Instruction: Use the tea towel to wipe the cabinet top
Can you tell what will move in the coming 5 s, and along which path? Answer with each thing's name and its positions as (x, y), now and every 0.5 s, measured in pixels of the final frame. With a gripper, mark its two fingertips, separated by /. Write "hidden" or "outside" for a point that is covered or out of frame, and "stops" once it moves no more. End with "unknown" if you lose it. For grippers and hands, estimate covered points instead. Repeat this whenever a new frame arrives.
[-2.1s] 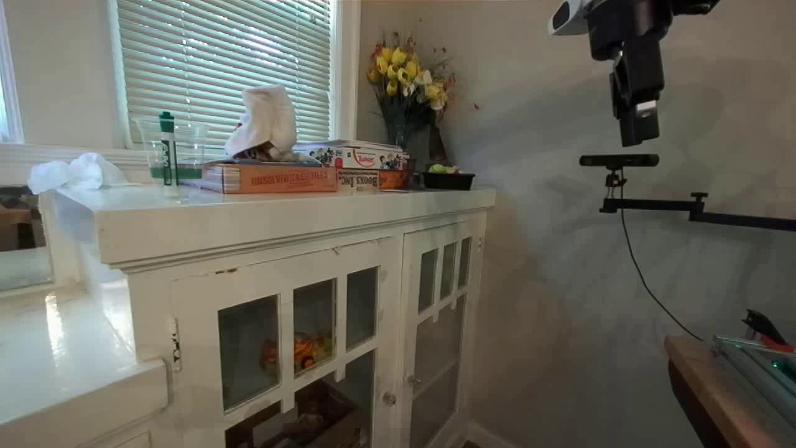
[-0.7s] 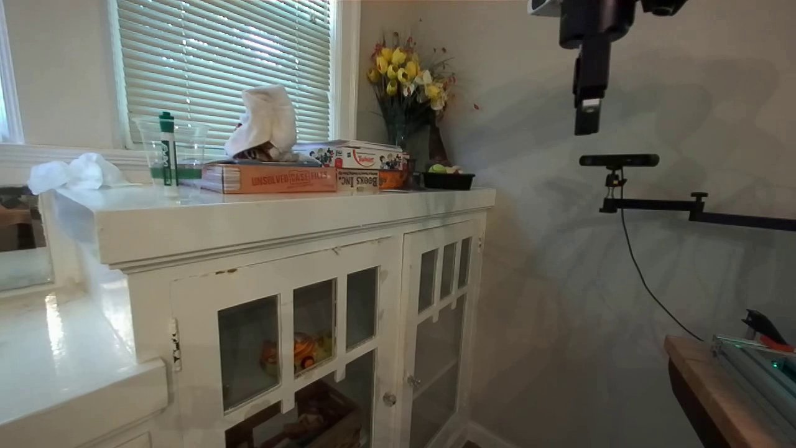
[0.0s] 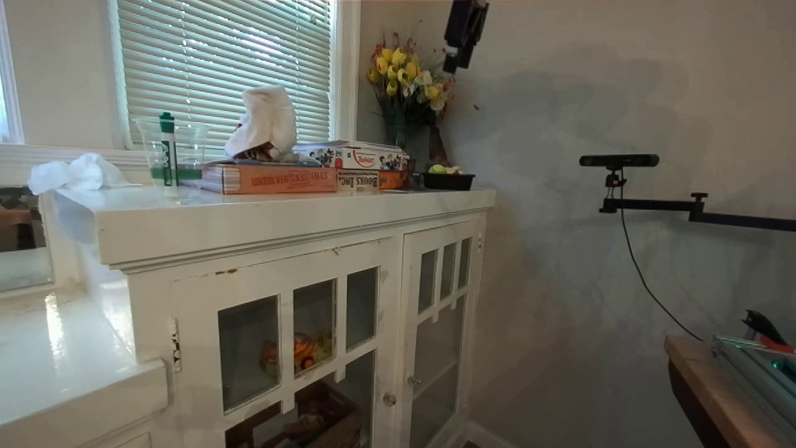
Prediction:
white tea towel with red pattern: (264, 128) (264, 128) (264, 128) (264, 129) (264, 129) (264, 132) (270, 128) (298, 92) (345, 47) (391, 46) (405, 60)
gripper: (461, 67)/(449, 72) (395, 44)/(380, 48) (341, 67)/(325, 71) (312, 92)/(298, 100) (290, 110)/(283, 120) (285, 126)/(284, 131) (292, 121)/(292, 122) (318, 50)/(318, 51) outside outside outside

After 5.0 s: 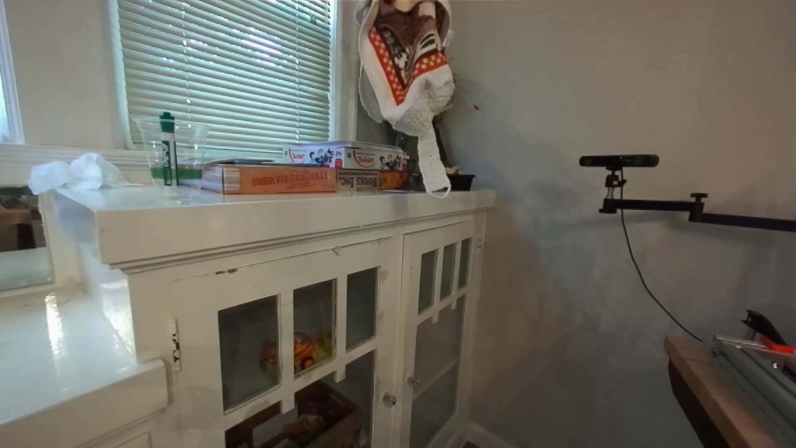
white tea towel with red pattern: (405, 60) (389, 85) (367, 124) (335, 186) (330, 215) (344, 213) (372, 208) (379, 208) (341, 209) (343, 209) (367, 206)
gripper: outside (404, 10)/(403, 9) (373, 65)/(373, 64) (339, 137)/(338, 138) (326, 188)/(325, 189) (342, 187)/(340, 187) (380, 185)/(378, 186) (378, 184)/(376, 185) (337, 183)/(336, 184) (341, 184)/(339, 185) (381, 181)/(379, 181)

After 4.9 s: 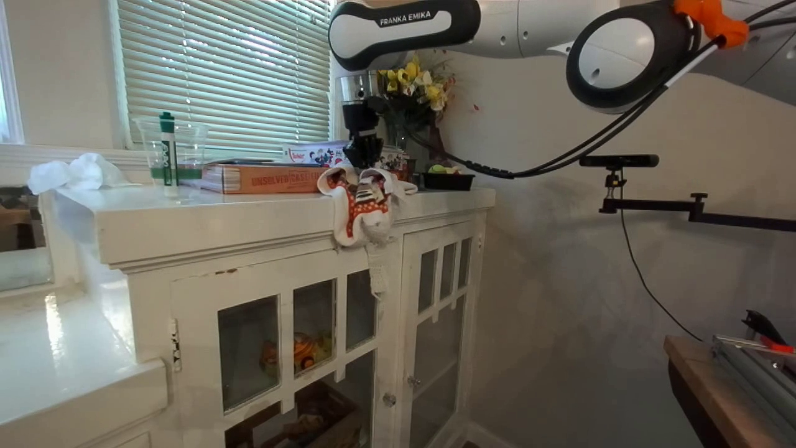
white tea towel with red pattern: (363, 207) (378, 203) (341, 208) (282, 218) (315, 218) (351, 205) (351, 152) (314, 96) (266, 70) (285, 119) (296, 148)
gripper: (372, 182)/(370, 183) (381, 178)/(379, 178) (333, 177)/(332, 178) (277, 180)/(276, 181) (321, 182)/(320, 183) (364, 178)/(362, 179) (353, 116)/(352, 117) (327, 28)/(326, 29) (288, 20)/(286, 20) (315, 124)/(313, 124) (350, 128)/(339, 127)

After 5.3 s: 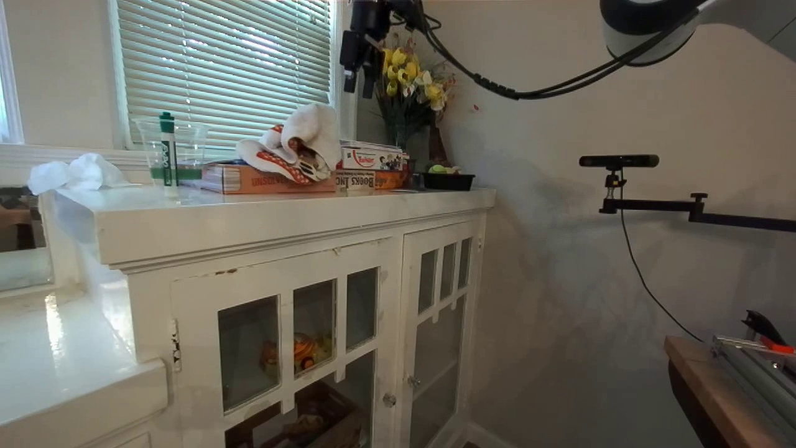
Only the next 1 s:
gripper: (368, 99)/(351, 94) (409, 63)/(387, 53) (408, 53)/(381, 45)

